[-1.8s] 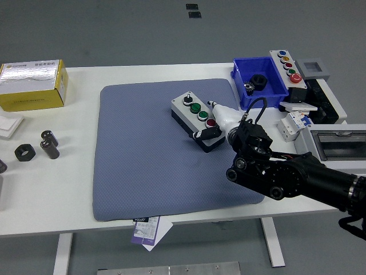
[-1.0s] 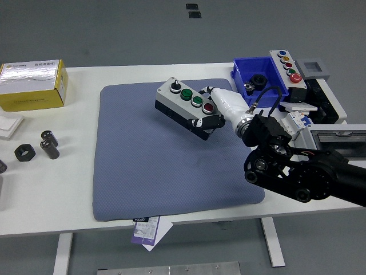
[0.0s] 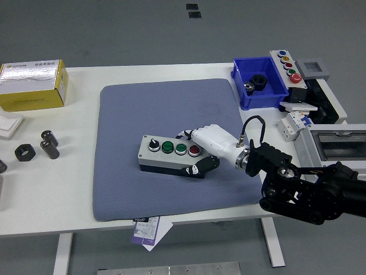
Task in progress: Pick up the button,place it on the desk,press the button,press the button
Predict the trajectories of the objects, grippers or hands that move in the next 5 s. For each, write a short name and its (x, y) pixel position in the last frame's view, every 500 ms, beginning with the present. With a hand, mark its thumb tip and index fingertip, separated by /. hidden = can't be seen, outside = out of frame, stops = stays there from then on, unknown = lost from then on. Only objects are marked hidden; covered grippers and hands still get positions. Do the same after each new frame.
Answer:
grey push-button control box: (173, 156) (176, 157) (179, 158) stops
white and black robot hand: (182, 170)/(177, 137) (185, 169)/(178, 138) (189, 167)/(181, 138) (191, 166)/(182, 133) (192, 165)/(181, 131) (193, 162)/(180, 130) (213, 136)/(198, 103) (230, 131)/(210, 103) (229, 145)/(207, 124) (224, 154)/(205, 138) (223, 160)/(206, 144)

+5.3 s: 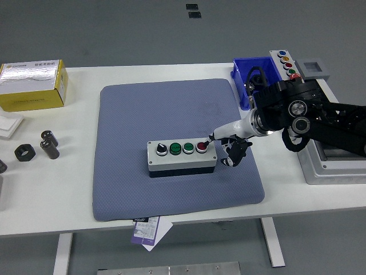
white and black robot hand: (221, 161)/(205, 144) (220, 162)/(204, 144) (223, 126)/(210, 105) (242, 104)/(238, 80) (275, 105)/(265, 92) (293, 87)/(268, 91) (298, 82)/(272, 86) (296, 81)/(271, 85) (295, 82)/(270, 85) (295, 83)/(270, 87) (295, 84)/(273, 88)

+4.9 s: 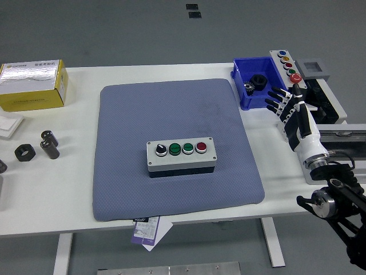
grey push-button control box: (181, 157) (181, 157) (181, 157) (181, 157) (181, 157) (181, 157) (188, 146) (199, 128) stops
white and black robot hand: (296, 84)/(272, 88) (293, 84)/(277, 86) (294, 85)/(278, 87) (282, 91)/(271, 88) (287, 88)/(276, 87) (299, 83)/(284, 83) (310, 74)/(295, 74) (303, 73)/(296, 73) (273, 86)/(281, 78) (232, 113)/(251, 81) (210, 120)/(228, 81)
human hand on the left: outside outside outside outside outside (88, 26)/(83, 33) (154, 93)/(152, 114) (143, 72)/(137, 89) (84, 27)/(81, 35) outside outside

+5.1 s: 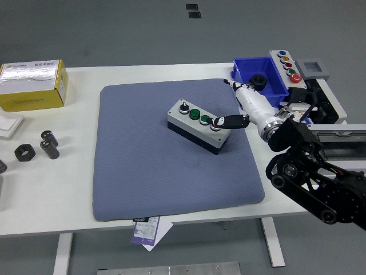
grey push-button control box: (200, 126) (200, 126) (200, 126) (199, 127) (195, 123) (185, 127) (173, 153) (177, 163) (182, 163) stops
white and black robot hand: (207, 120)/(224, 81) (191, 130)/(208, 96) (188, 137)/(203, 104) (190, 140)/(204, 106) (193, 139)/(202, 105) (188, 144)/(189, 108) (183, 170)/(172, 132) (185, 178)/(173, 142) (187, 171)/(171, 141) (192, 145)/(177, 119) (215, 127)/(199, 104)

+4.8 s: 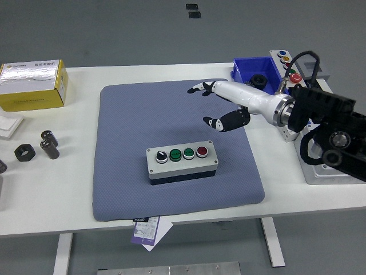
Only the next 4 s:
white and black robot hand: (204, 119)/(188, 92) (232, 139)/(217, 122) (220, 156)/(205, 146) (218, 157)/(205, 148) (217, 155)/(204, 146) (212, 137)/(198, 124) (213, 107)/(205, 91) (257, 101)/(243, 91) (270, 80)/(244, 82)

